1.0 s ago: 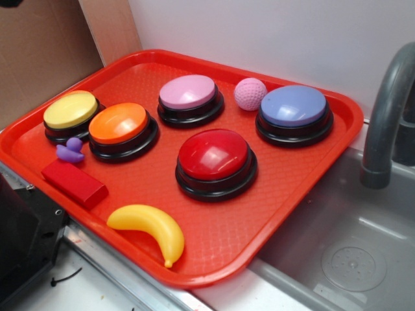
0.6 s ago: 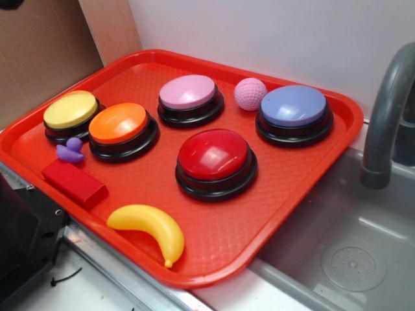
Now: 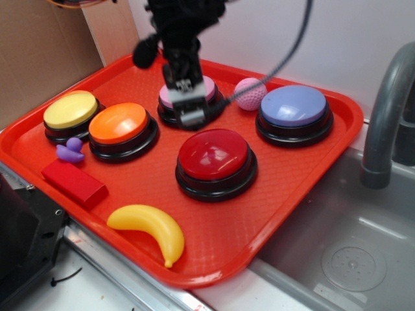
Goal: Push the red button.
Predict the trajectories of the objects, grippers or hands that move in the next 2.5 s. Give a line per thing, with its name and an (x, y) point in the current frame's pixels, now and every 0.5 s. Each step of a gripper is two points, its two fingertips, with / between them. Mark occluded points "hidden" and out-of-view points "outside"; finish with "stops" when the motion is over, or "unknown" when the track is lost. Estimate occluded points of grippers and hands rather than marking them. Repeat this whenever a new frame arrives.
robot's right gripper: (186, 66)/(198, 106) (211, 107)/(218, 143) (228, 130)/(240, 162) (230, 131)/(243, 164) (203, 113)/(217, 149) (191, 101)/(207, 134)

